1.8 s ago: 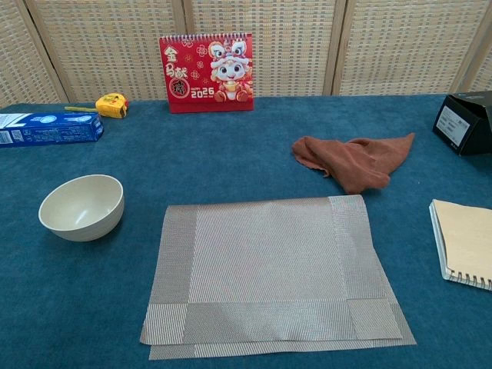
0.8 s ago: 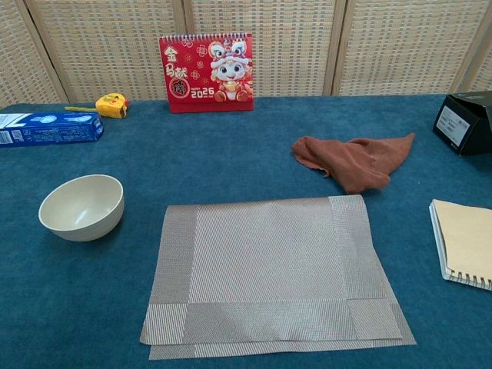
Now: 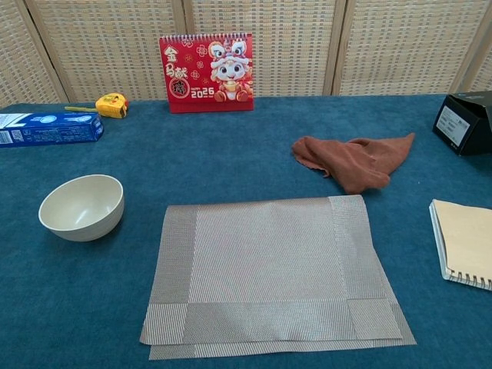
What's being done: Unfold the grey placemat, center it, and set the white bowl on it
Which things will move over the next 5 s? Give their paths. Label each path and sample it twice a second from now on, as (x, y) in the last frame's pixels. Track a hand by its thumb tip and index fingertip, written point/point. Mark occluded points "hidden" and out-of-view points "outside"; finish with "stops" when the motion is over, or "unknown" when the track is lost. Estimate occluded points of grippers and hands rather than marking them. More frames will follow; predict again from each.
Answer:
grey placemat: (271, 278) (271, 278) (271, 278) (271, 278) (271, 278) (270, 279) (270, 279) (269, 279) (269, 279) (269, 273) (270, 267)
left robot hand: outside outside (98, 327)/(119, 296) (129, 338)/(151, 310) (140, 343)/(159, 321) (144, 339)/(152, 329) (142, 335)/(142, 329) (140, 323)/(141, 317) (143, 280)/(146, 274) (158, 195)/(160, 188) (165, 135)/(166, 128)

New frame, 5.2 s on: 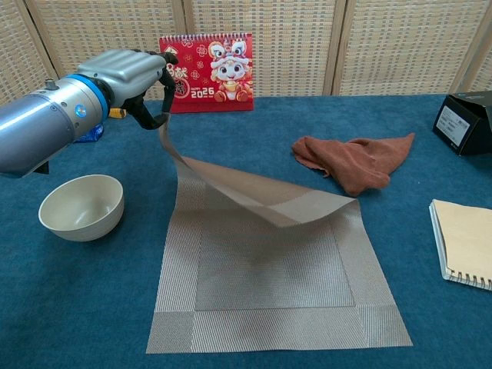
grey placemat: (270, 264) (268, 245) (268, 236) (271, 243) stops
left robot hand: (165, 118)/(165, 111) (167, 112)/(170, 104) (163, 113)/(170, 96) (163, 115)/(179, 62) (108, 125)/(123, 44) (0, 158)/(15, 75) outside outside outside outside outside
right robot hand: outside outside outside outside outside outside outside outside (459, 367)/(387, 275) (412, 355)/(364, 274) (389, 331)/(352, 272)

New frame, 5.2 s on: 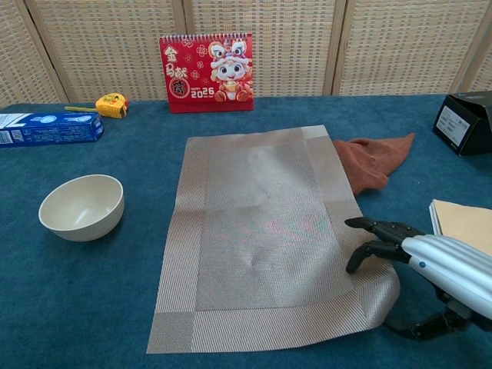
grey placemat: (270, 241) (270, 241) (273, 244) (280, 244) (296, 240) (323, 233) (349, 223) (364, 215) (364, 209) (365, 211) (367, 222)
right robot hand: (383, 320)/(349, 271) (376, 327)/(359, 290) (380, 320)/(374, 299) (395, 306)/(393, 290) (431, 273)/(427, 255) (473, 225)/(467, 207) (490, 177)/(486, 159) (490, 139)/(490, 122) (490, 134)/(485, 118) (490, 125)/(484, 108) outside

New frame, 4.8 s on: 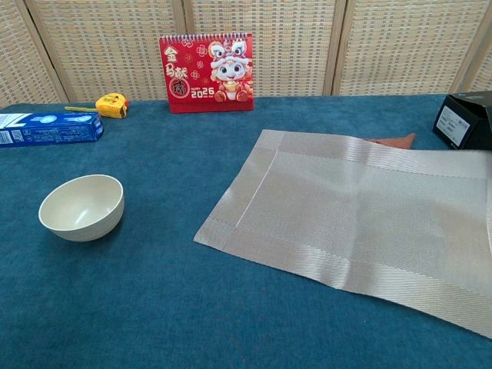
white bowl: (82, 208) (82, 208) (82, 208) (82, 208) (82, 208) (84, 202) (88, 189) (70, 169) (51, 137) (56, 140) (58, 154)
left robot hand: outside outside outside (0, 229)/(4, 198) (33, 240)/(45, 213) (56, 229)/(67, 214) (55, 199)/(65, 186) (39, 176)/(47, 163) (23, 142)/(30, 130) (33, 151)/(38, 129) (32, 165)/(47, 124)

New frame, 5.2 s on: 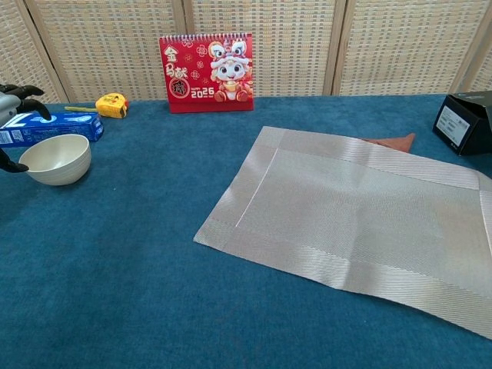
grey placemat: (366, 224) (366, 224) (366, 224) (366, 224) (366, 224) (367, 224) (367, 224) (368, 226) (360, 239) (345, 249) (301, 261)
left robot hand: (27, 168)/(49, 118) (68, 182)/(104, 118) (136, 217)/(181, 153) (178, 241)/(223, 181) (194, 243)/(235, 190) (199, 241)/(239, 194) (207, 237)/(240, 198) (217, 214)/(241, 200) (214, 208)/(225, 200) (189, 197)/(199, 192) (137, 207)/(147, 204)

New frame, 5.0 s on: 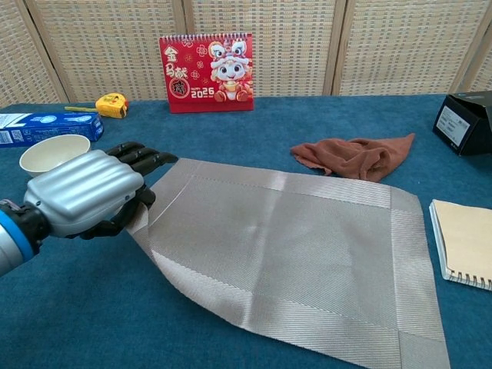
grey placemat: (301, 261) (268, 280) (255, 285) stops
white bowl: (57, 160) (57, 160) (57, 160) (57, 160) (57, 160) (57, 160) (57, 160) (57, 160) (61, 160) (89, 151) (121, 138)
left robot hand: (137, 207)/(147, 204) (105, 253)/(118, 254) (78, 322)/(156, 231) (54, 295)/(125, 198) (10, 231)/(51, 154) (0, 203)/(14, 147) (8, 194)/(26, 153) (29, 188)/(43, 164) (42, 186)/(48, 172) (68, 177)/(71, 167) (99, 166)/(102, 158)

